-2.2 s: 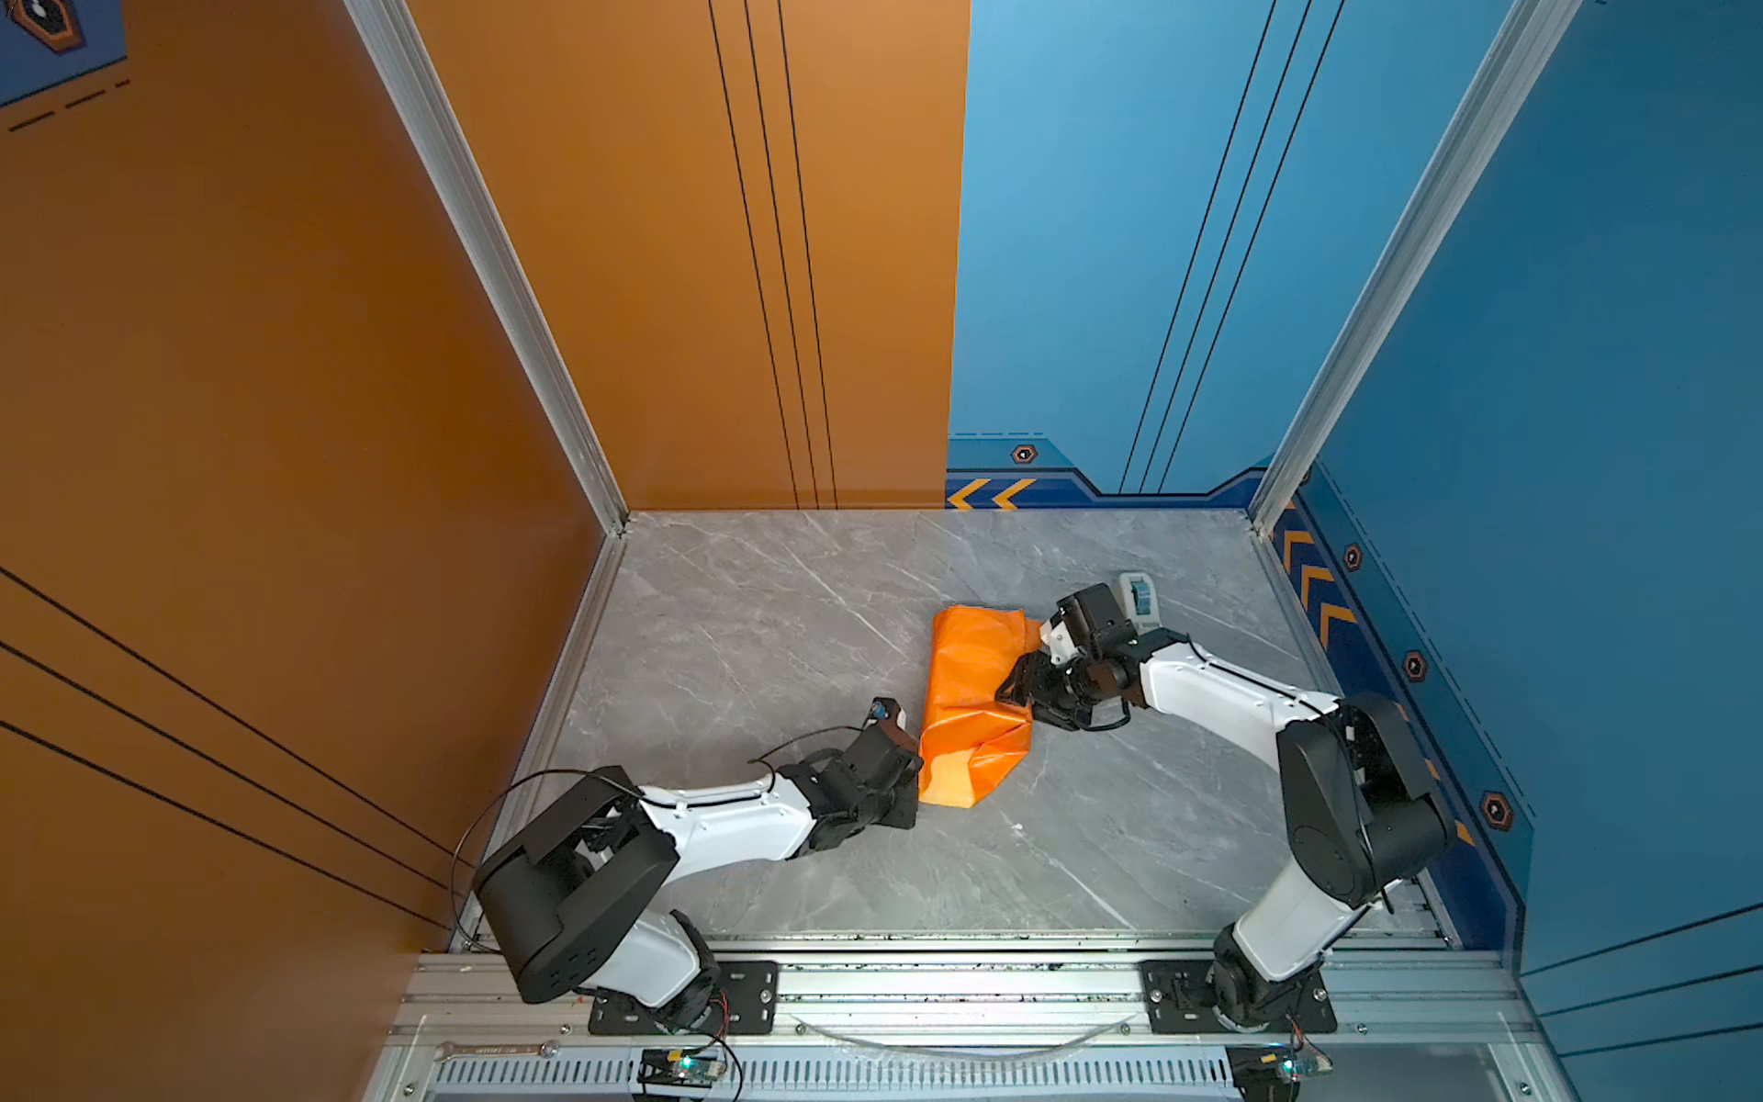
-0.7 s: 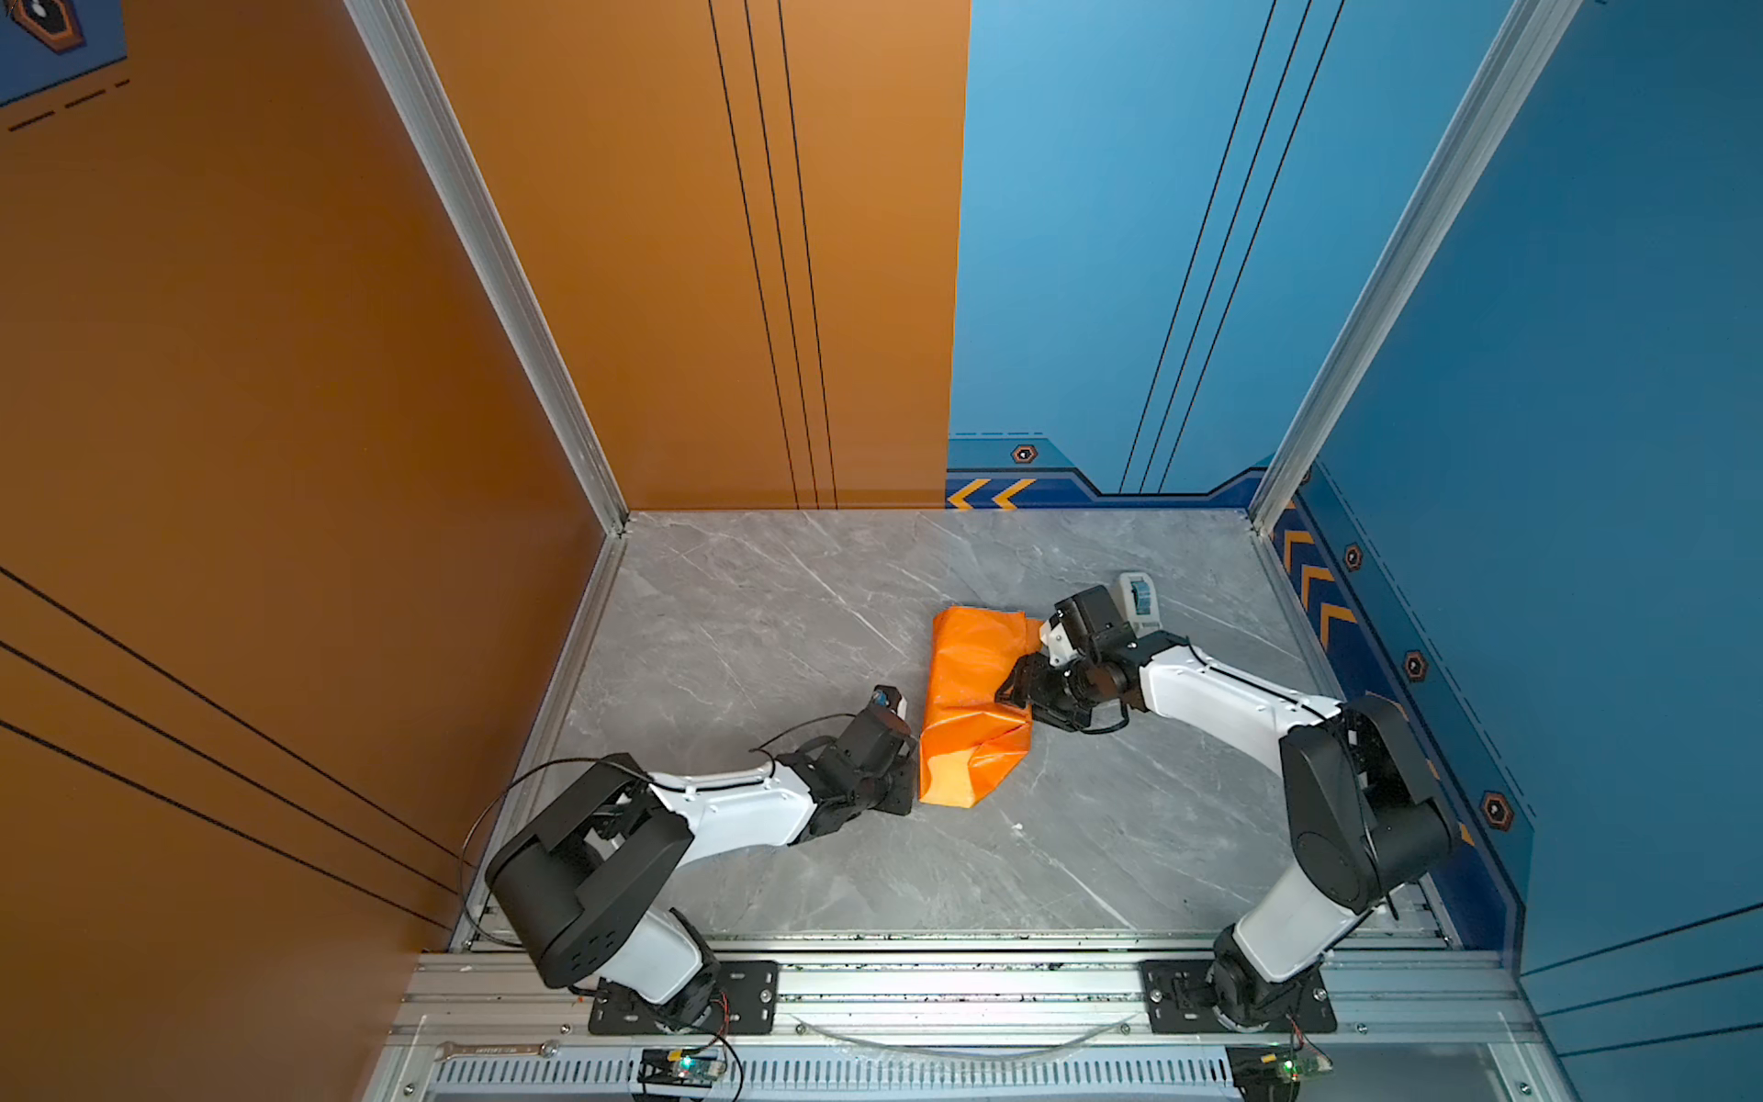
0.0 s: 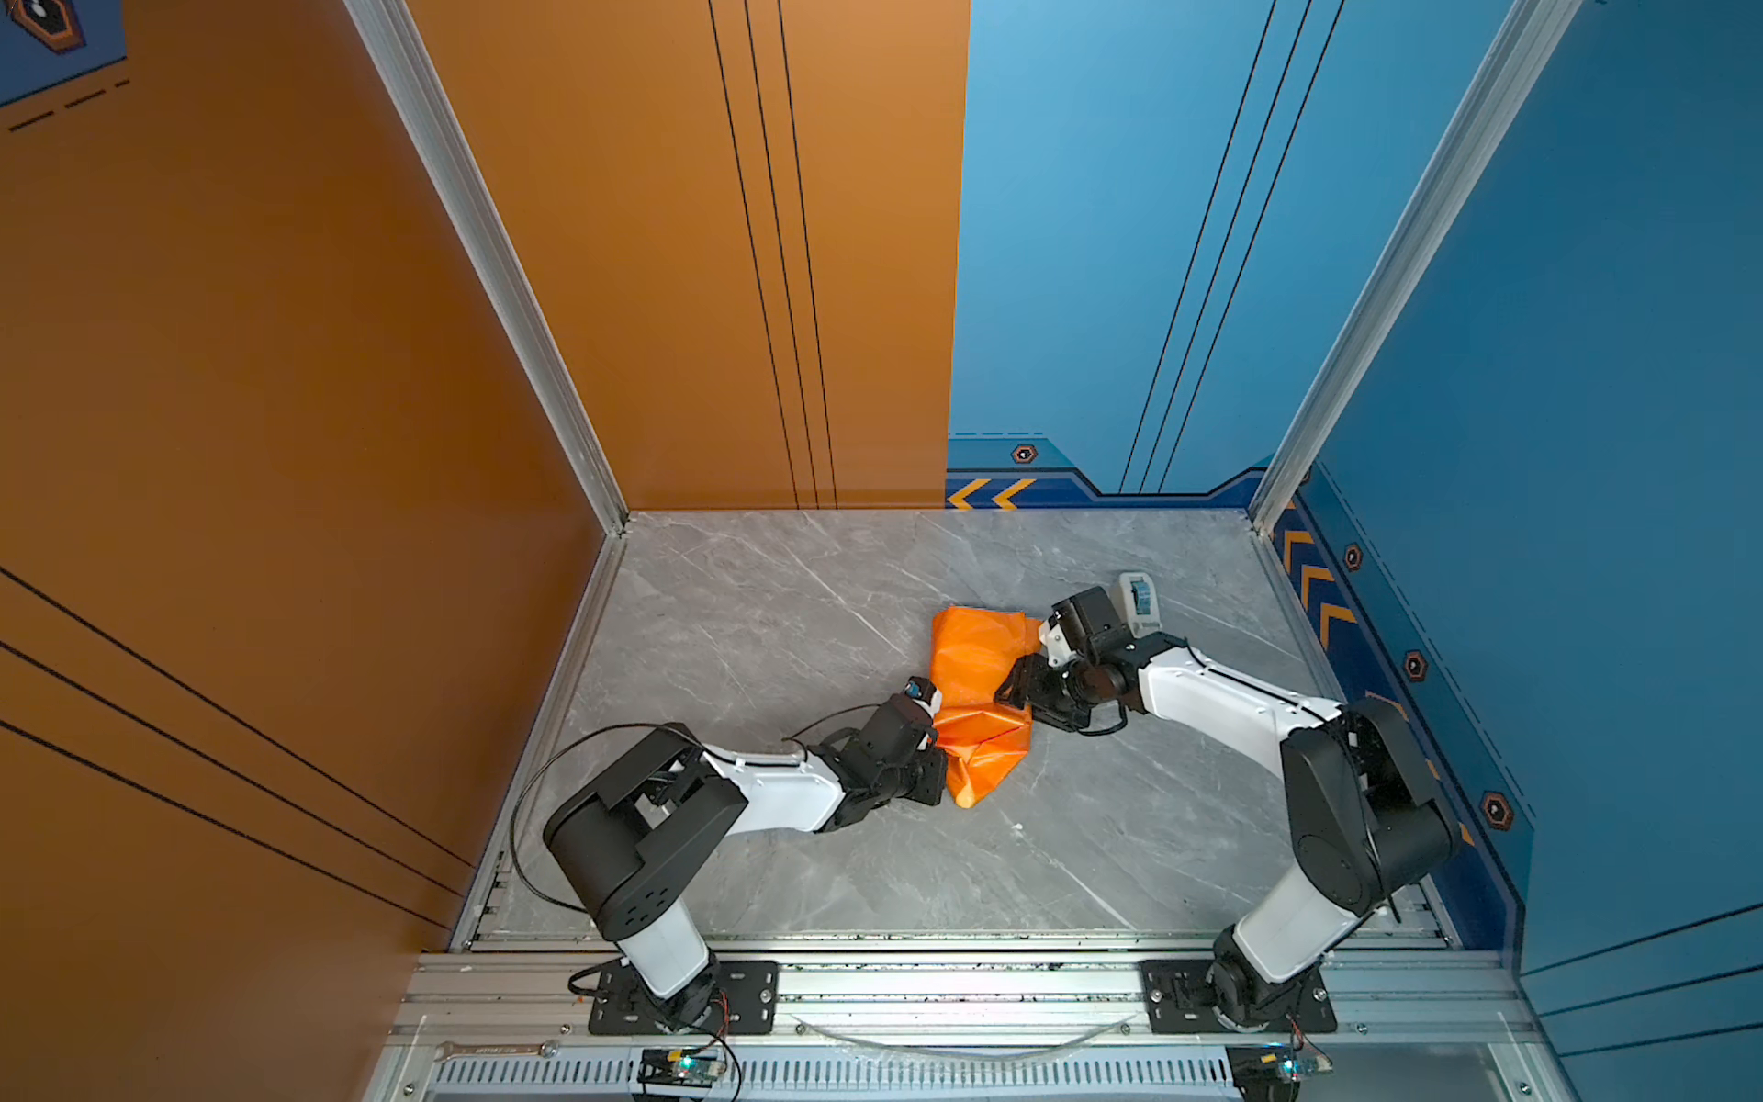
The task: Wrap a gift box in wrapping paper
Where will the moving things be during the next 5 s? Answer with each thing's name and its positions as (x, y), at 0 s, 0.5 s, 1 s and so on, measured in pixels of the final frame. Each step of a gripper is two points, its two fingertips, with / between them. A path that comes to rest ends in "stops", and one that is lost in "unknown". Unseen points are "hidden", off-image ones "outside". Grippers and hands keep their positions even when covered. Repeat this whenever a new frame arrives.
robot's left gripper: (937, 762)/(946, 764) (953, 748)/(961, 750) (955, 745)/(964, 749) (947, 750)/(956, 753) (946, 749)/(956, 752) (946, 749)/(956, 752) (938, 741)/(949, 745) (899, 686)/(925, 698) (951, 664)/(974, 679) (971, 639)/(993, 671) (965, 627)/(989, 648)
robot's right gripper: (996, 698)/(1027, 713) (997, 700)/(1028, 714) (1023, 698)/(1055, 710) (998, 766)/(1000, 766) (967, 775)/(968, 776) (967, 780)/(968, 781) (965, 779)/(966, 779) (967, 779)/(968, 780) (974, 778)/(974, 778) (991, 776)/(992, 776) (1004, 783)/(1005, 783)

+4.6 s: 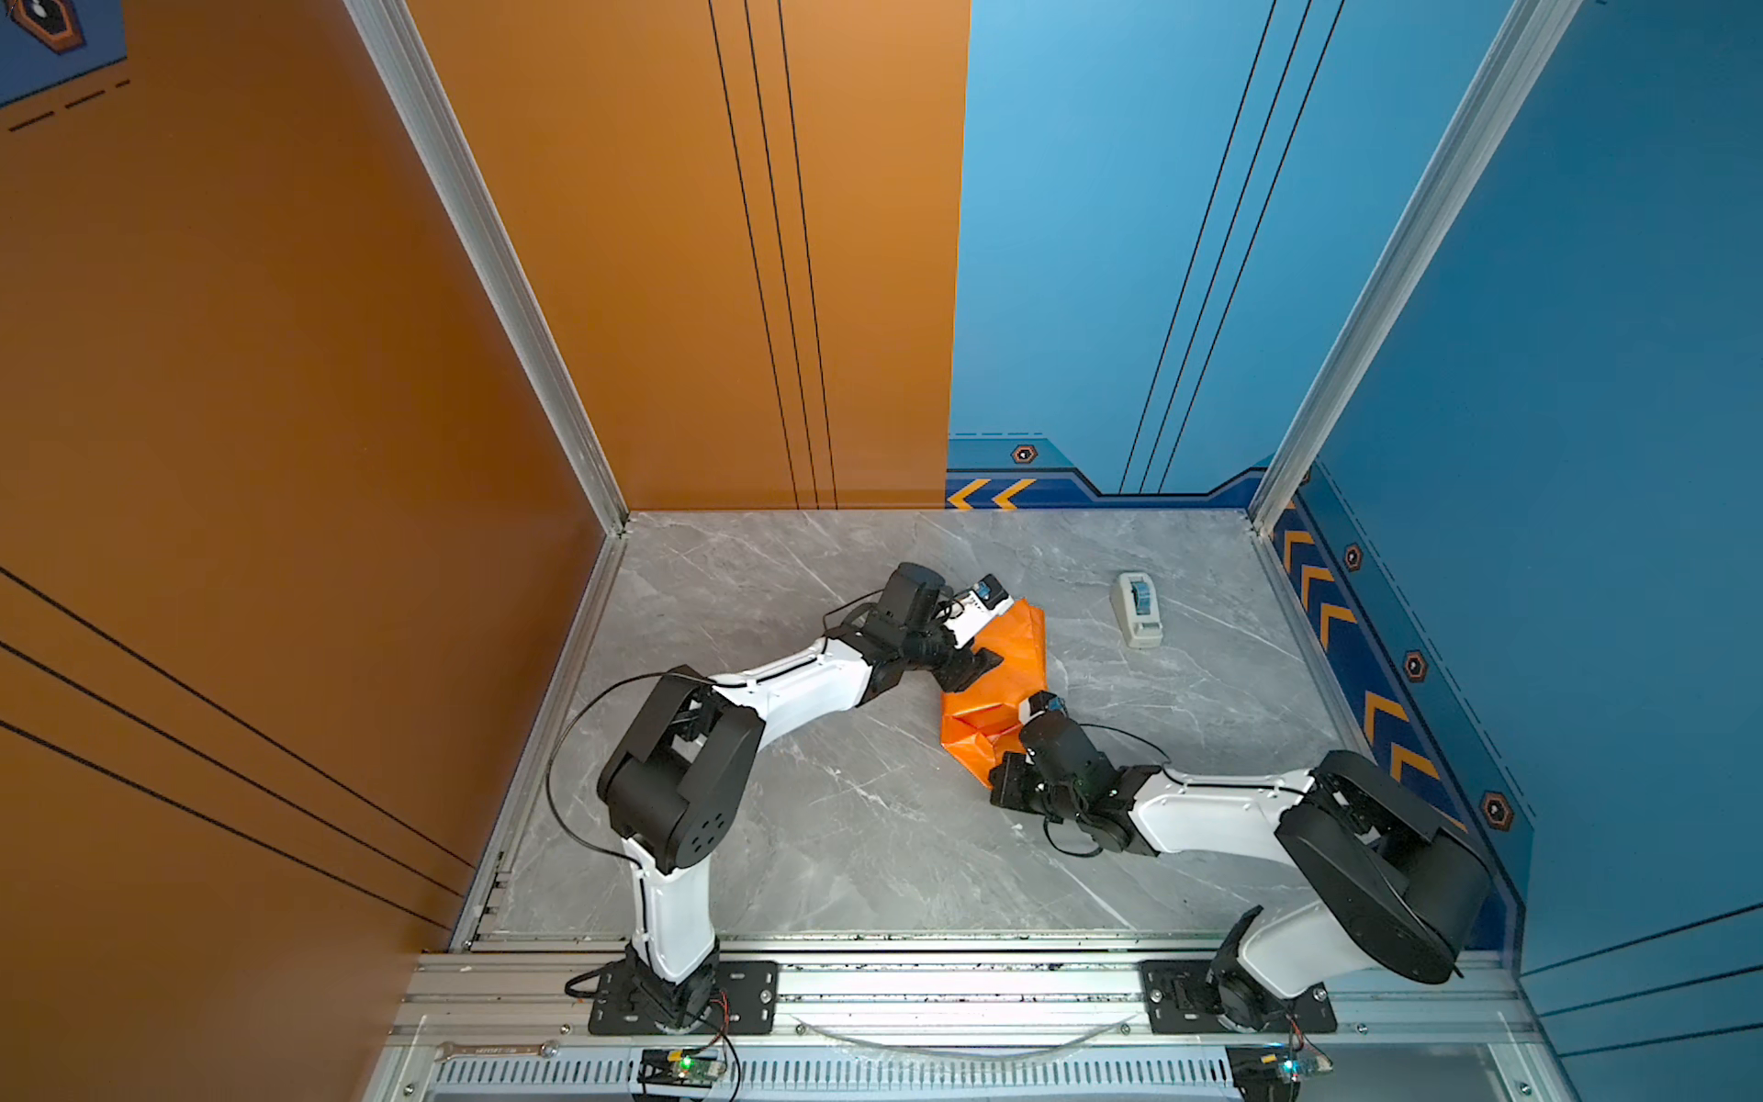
robot's left gripper: (978, 629)/(999, 658) (962, 626)/(987, 646) (971, 640)/(998, 670) (1013, 663)/(1024, 712) (1013, 670)/(1022, 707) (983, 654)/(1002, 703) (946, 685)/(967, 748) (941, 672)/(965, 730) (939, 679)/(959, 727) stops
robot's right gripper: (992, 776)/(993, 777) (1007, 784)/(1007, 784) (1011, 785)/(1012, 786) (1012, 786)/(1013, 786) (1012, 785)/(1013, 786) (1015, 785)/(1016, 785) (1016, 786)/(1017, 786) (1019, 787)/(1020, 787) (1022, 771)/(1043, 782) (1007, 793)/(1025, 816) (994, 777)/(1007, 801)

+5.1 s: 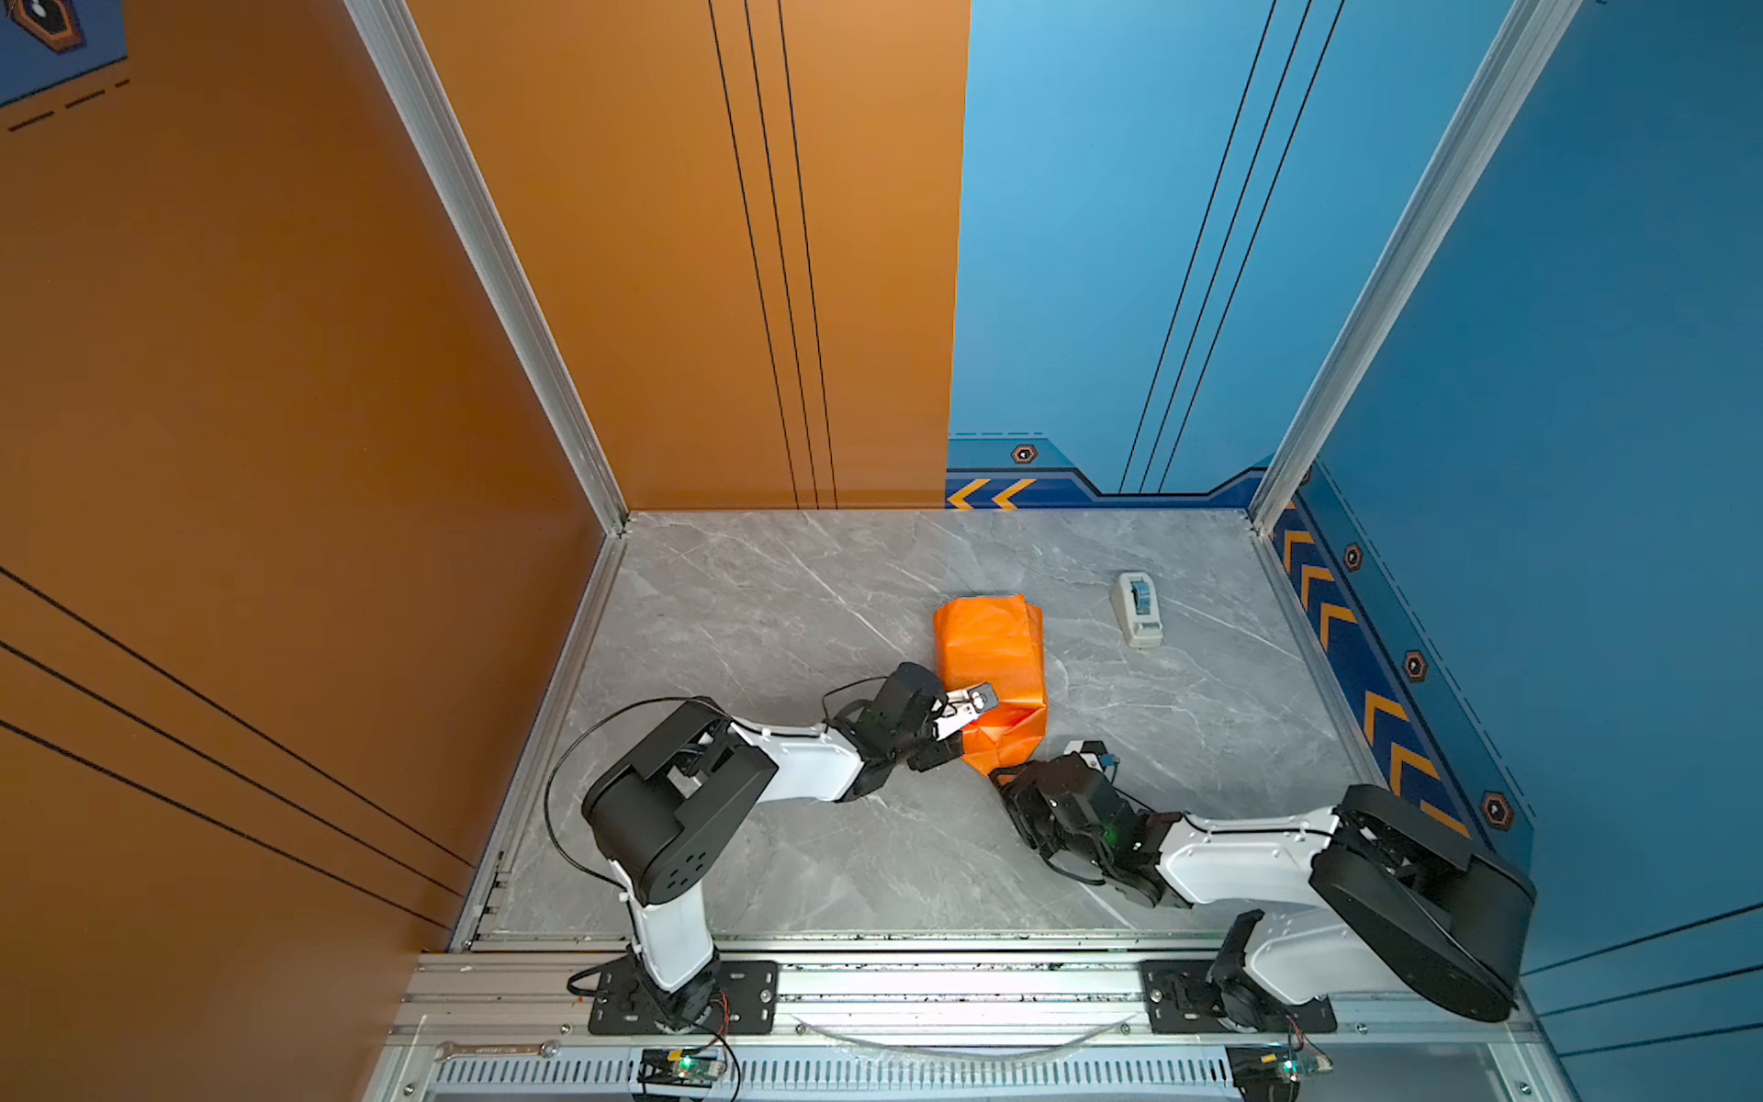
gift box in orange wrapping paper: (992, 678) (993, 676) (997, 675) (1012, 674) (1031, 673) (1046, 676) (1056, 676) (1056, 670) (1051, 666) stops
robot's left gripper: (937, 686)/(957, 731) (938, 686)/(959, 731) (951, 672)/(976, 723) (986, 578)/(1015, 618) (975, 597)/(1005, 621) (1057, 648)/(1070, 666) (1065, 675)/(1074, 689) (1066, 672)/(1075, 689) (1047, 650)/(1072, 695) (1049, 662)/(1067, 730) (1045, 661)/(1067, 724)
robot's right gripper: (993, 773)/(1005, 797) (994, 756)/(1002, 773) (1000, 757)/(1001, 758) (1025, 744)/(1025, 745) (1072, 746)/(1072, 747) (1091, 748)/(1091, 749) (1090, 734)/(1091, 735) (1086, 711)/(1086, 712) stops

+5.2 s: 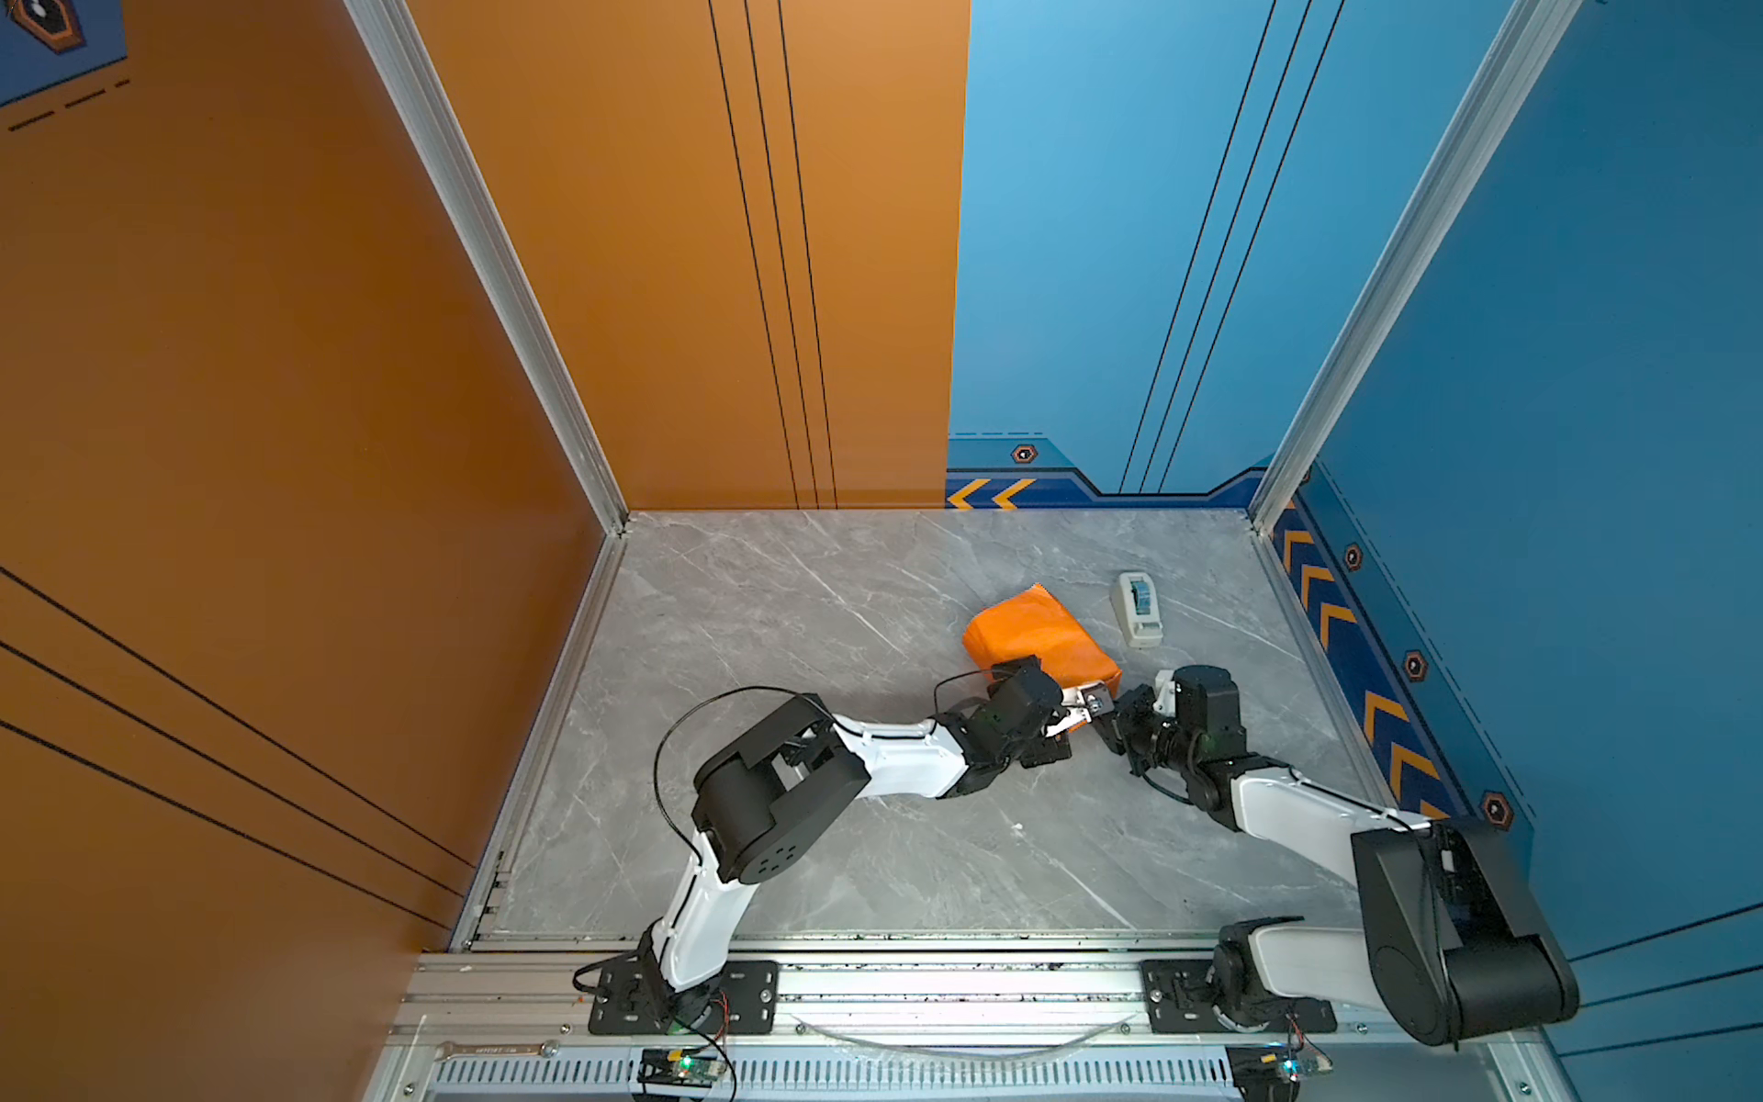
robot's left gripper: (1039, 664)/(1062, 726) (1041, 668)/(1066, 730) (1054, 681)/(1078, 742) (1054, 686)/(1078, 734) (1048, 684)/(1074, 721) (1042, 680)/(1069, 713) (1023, 680)/(1055, 725) (1047, 595)/(1067, 615) (1048, 641)/(1062, 657) stops

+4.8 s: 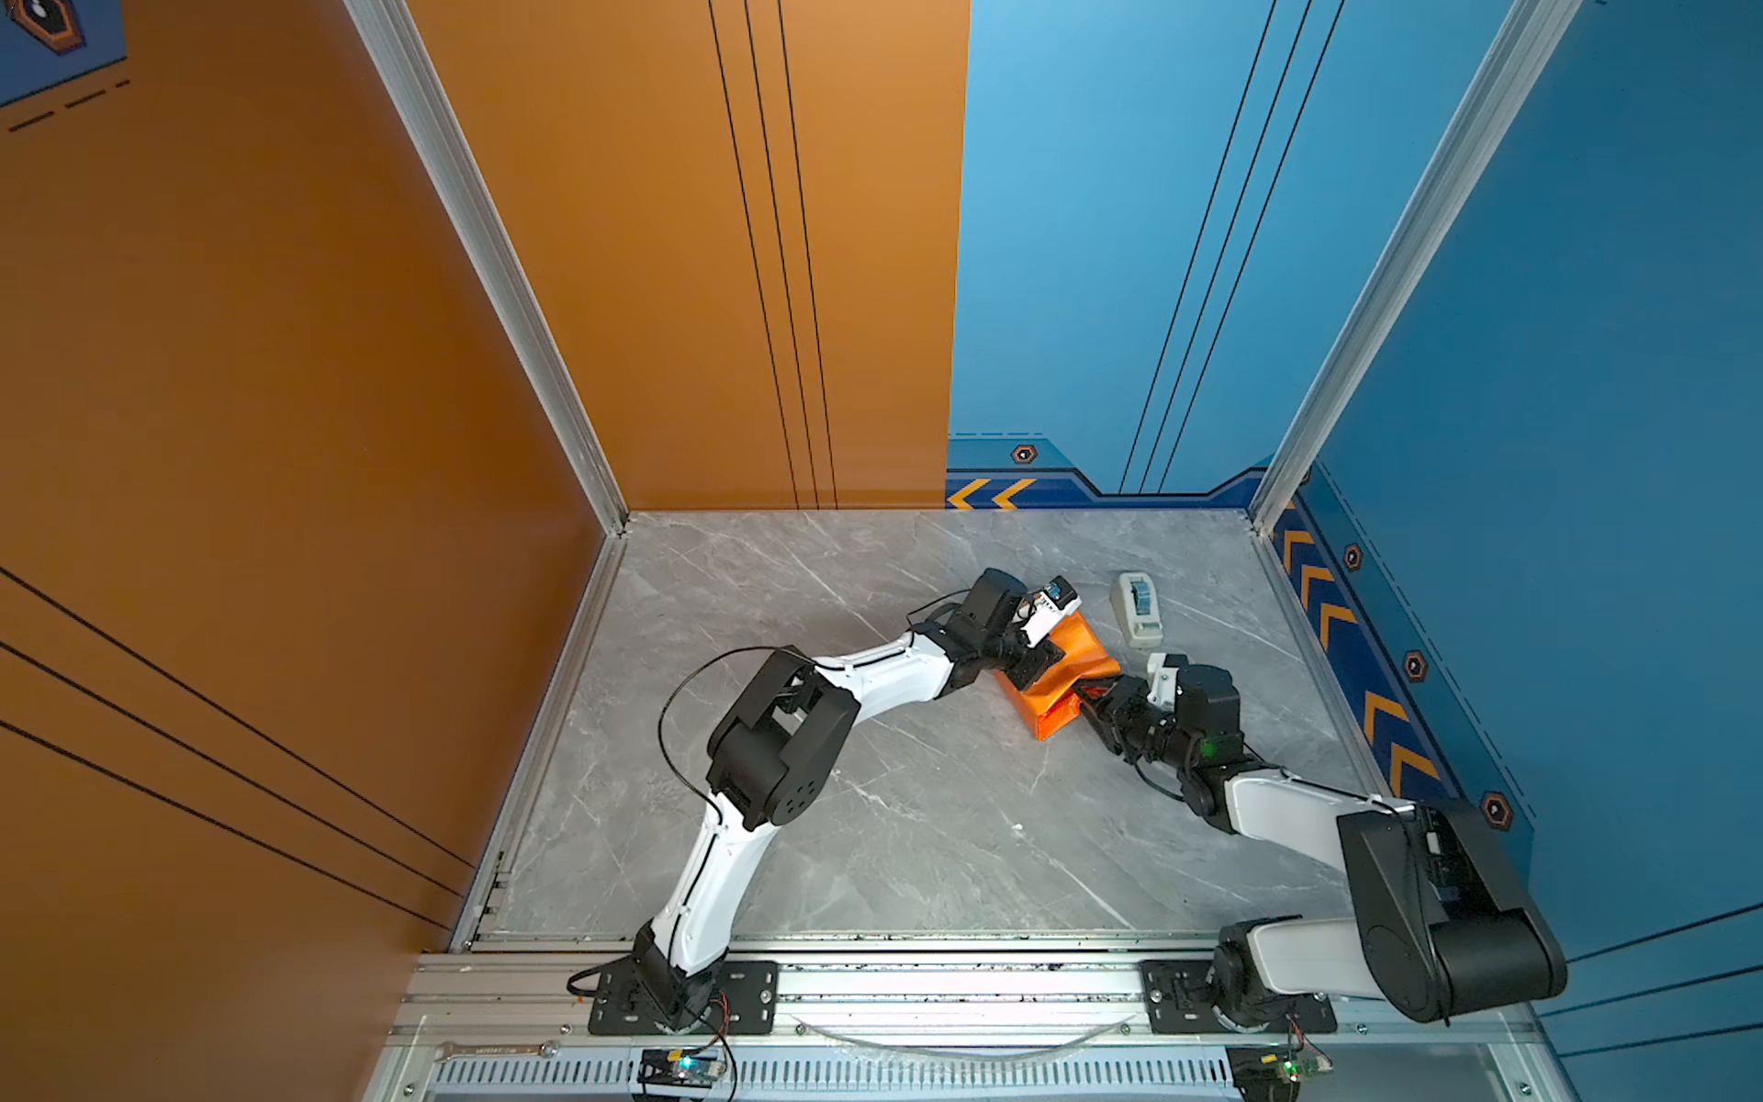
robot's right gripper: (1074, 683)/(1081, 703) (1064, 695)/(1077, 712) (1071, 710)/(1086, 724) (1068, 719)/(1081, 725) (1066, 724)/(1073, 725) (1066, 712)/(1085, 713) (1078, 717)/(1094, 721) (1095, 697)/(1107, 704) (1076, 699)/(1081, 702) (1063, 704)/(1073, 709) (1063, 721)/(1074, 724)

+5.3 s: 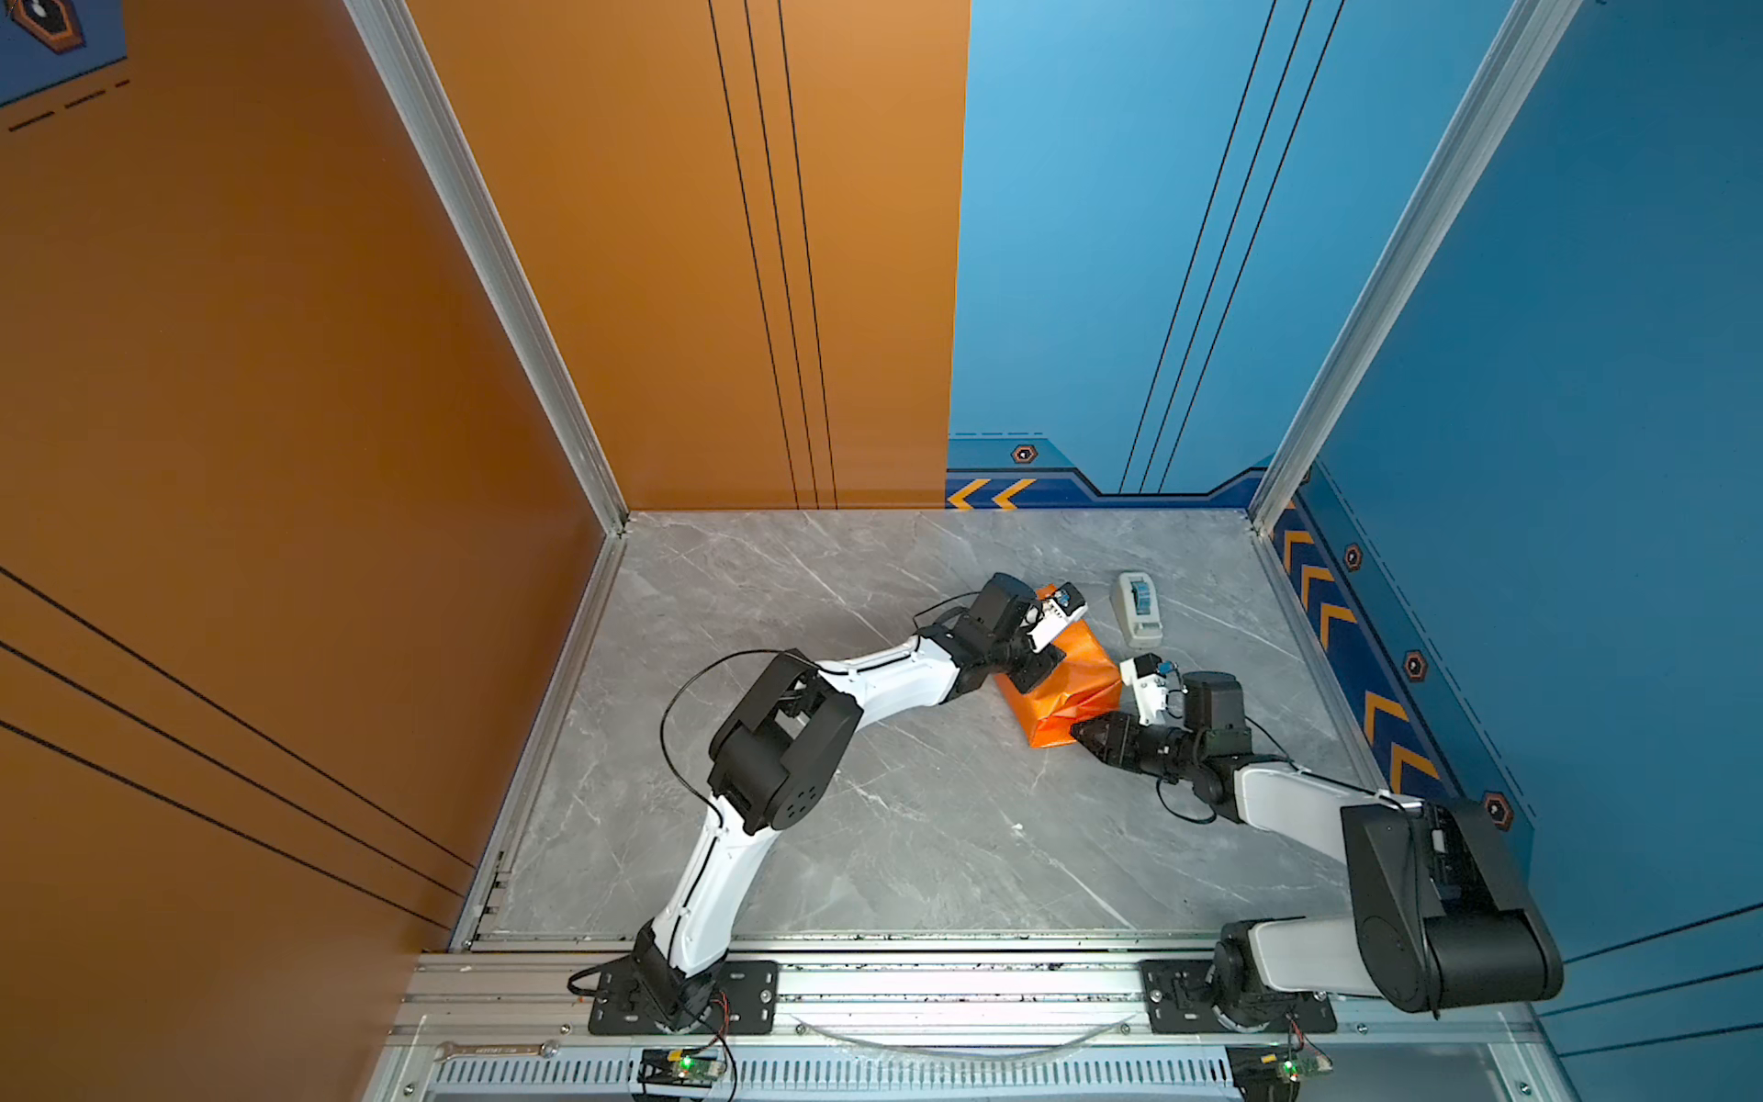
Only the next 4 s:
robot's left gripper: (1048, 641)/(1061, 659) (1047, 641)/(1060, 659) (1047, 641)/(1061, 659) (1047, 641)/(1061, 659) (1047, 641)/(1061, 659) (1047, 640)/(1061, 658) (1034, 633)/(1061, 666) (1029, 636)/(1060, 688) (1047, 670)/(1068, 733)
robot's right gripper: (1072, 730)/(1084, 734) (1080, 750)/(1095, 757) (1095, 739)/(1112, 752) (1126, 776)/(1134, 787) (1104, 758)/(1107, 762) (1082, 723)/(1085, 728) (1073, 711)/(1076, 716) stops

